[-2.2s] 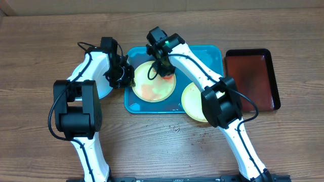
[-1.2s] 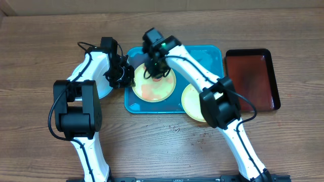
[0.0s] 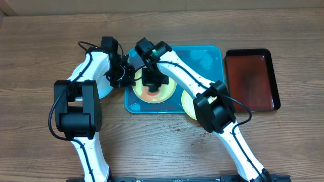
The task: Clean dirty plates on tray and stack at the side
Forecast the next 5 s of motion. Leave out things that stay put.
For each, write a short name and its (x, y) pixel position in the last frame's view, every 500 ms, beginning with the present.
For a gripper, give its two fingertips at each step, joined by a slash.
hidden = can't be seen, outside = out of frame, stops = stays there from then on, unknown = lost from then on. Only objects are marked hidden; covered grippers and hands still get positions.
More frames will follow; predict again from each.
yellow plate: (154, 82) (154, 79) (154, 76) (148, 72) (142, 68) (138, 61) (135, 53) (135, 49) (149, 63) (130, 68) (92, 73)
red and green sponge: (153, 87) (166, 84) (166, 82) (191, 63) (217, 44) (222, 41) (222, 41) (222, 41) stops
robot's left gripper: (134, 85)/(135, 85) (134, 85)/(135, 84) (135, 83)/(136, 83) (134, 80)/(134, 80) (118, 66)/(118, 66) (125, 59)/(125, 59) (123, 50)/(123, 50) (122, 47)/(122, 47) (136, 60)/(136, 60) (108, 67)/(108, 67) (71, 83)/(71, 83)
robot's right gripper: (155, 90)/(155, 90) (166, 85)/(166, 85) (166, 83)/(166, 83) (174, 69)/(174, 69) (220, 38)/(220, 38) (222, 39)/(222, 39) (222, 40)/(222, 40) (222, 40)/(222, 40) stops

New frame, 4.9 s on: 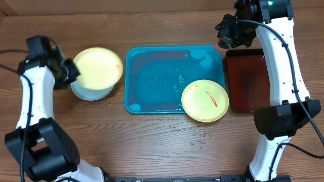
yellow plate: (98, 68) (91, 78) stops
yellow plate: (205, 101) (205, 101) (205, 101) (205, 101) (205, 101) (206, 102) (198, 97) (186, 88) (178, 86) stops
red and green sponge: (223, 43) (223, 44) (223, 44) (223, 44) (223, 45) (223, 45) (223, 46) (223, 47) (222, 48) (219, 52) (219, 52)
robot's left gripper: (76, 76)/(76, 76) (71, 94)/(73, 92) (80, 79)/(91, 71) (148, 78)/(162, 75) (177, 100)/(189, 99) (182, 99)/(184, 99) (183, 96)/(183, 96) (162, 84)/(162, 84) (155, 87)/(161, 87) (154, 91)/(161, 91) (157, 93)/(159, 93)
robot's right gripper: (223, 43)/(223, 43) (223, 43)/(223, 43) (223, 43)/(223, 43) (223, 43)/(223, 43) (223, 44)/(223, 44) (223, 44)/(223, 44) (223, 45)/(223, 45) (223, 45)/(223, 45) (222, 47)/(222, 47) (219, 51)/(220, 51) (219, 51)/(219, 51)

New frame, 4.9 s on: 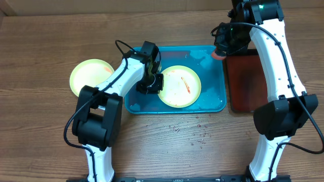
yellow plate: (179, 86) (176, 89) (177, 89) (170, 85) (166, 83) (166, 84) (167, 84) stops
red and green sponge: (219, 52) (219, 52) (219, 51) (195, 63) (182, 75) (178, 82) (178, 84) (182, 83) (183, 85) (183, 88) (181, 79)
robot's left gripper: (157, 93)/(159, 92) (154, 85)/(156, 85) (156, 87)/(157, 87) (148, 84)/(149, 84) (145, 85)/(146, 85) (145, 85)/(146, 85) (146, 85)/(146, 85) stops
robot's right gripper: (219, 51)/(219, 51) (219, 51)/(219, 51) (217, 50)/(217, 50) (195, 63)/(195, 63) (179, 76)/(179, 76) (177, 88)/(178, 88) (163, 93)/(163, 93) (185, 90)/(185, 90) (172, 85)/(172, 85) (178, 99)/(178, 99) (179, 81)/(179, 81)

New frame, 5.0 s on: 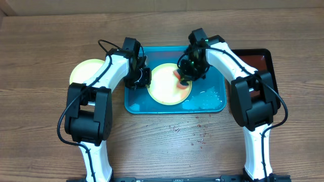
yellow plate: (170, 84) (169, 82) (169, 81) (169, 82) (170, 84) (171, 86) (170, 87) (170, 86) (171, 84) (170, 85) (162, 80)
red and green sponge: (181, 79) (182, 79) (183, 79) (179, 81) (171, 85) (179, 86) (173, 90) (165, 87) (175, 78) (182, 57) (197, 50)
robot's left gripper: (149, 86)/(149, 86) (149, 86)/(149, 86) (149, 86)/(149, 86) (149, 86)/(149, 86) (149, 86)/(149, 86) (149, 86)/(149, 86) (149, 87)/(149, 87) (149, 86)/(149, 86) (149, 86)/(149, 86) (151, 85)/(152, 85) (141, 81)/(142, 81)
robot's right gripper: (180, 82)/(180, 82) (167, 99)/(167, 99) (187, 87)/(187, 87) (169, 76)/(169, 76) (162, 89)/(162, 89) (188, 83)/(188, 83) (172, 94)/(172, 94) (158, 83)/(158, 83) (176, 77)/(176, 77) (176, 52)/(176, 52) (203, 48)/(203, 48)

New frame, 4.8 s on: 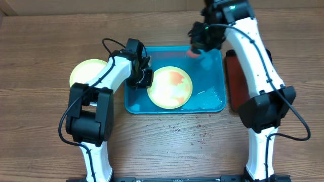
yellow plate: (170, 87) (147, 64) (129, 61) (128, 47) (131, 36) (134, 42) (117, 58) (98, 71) (92, 78) stops
red and green sponge: (194, 50) (204, 50) (204, 50) (205, 50) (206, 50) (206, 50) (206, 51) (206, 51) (206, 51) (224, 52) (254, 53)
robot's left gripper: (149, 86)/(149, 86) (122, 63)/(122, 63) (98, 61)/(98, 61) (113, 46)/(113, 46) (118, 37)/(118, 37) (118, 38)/(118, 38) (101, 59)/(101, 59) (73, 84)/(73, 84) (74, 88)/(78, 84) (64, 81)/(77, 72) (90, 57)/(106, 52)
robot's right gripper: (195, 49)/(195, 49) (204, 49)/(204, 49) (204, 49)/(204, 49) (205, 49)/(205, 49) (206, 50)/(206, 50) (206, 50)/(206, 50) (206, 50)/(206, 50) (206, 50)/(206, 50) (206, 51)/(206, 51) (210, 53)/(210, 53) (253, 54)/(253, 54)

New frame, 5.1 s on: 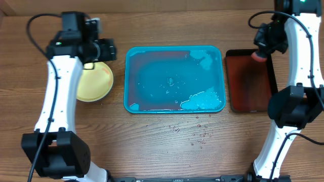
red and green sponge: (260, 54) (253, 75) (249, 81) stops
robot's left gripper: (98, 53)/(116, 50) (113, 49)/(138, 50) stops
robot's right gripper: (260, 54)/(260, 54) (252, 76)/(252, 76) (245, 84)/(256, 83) (252, 46)/(281, 44) (285, 58)/outside (310, 120)/outside (265, 86)/(308, 79) (235, 101)/(266, 92) (231, 103)/(260, 95) (232, 104)/(260, 98) (232, 104)/(260, 99)

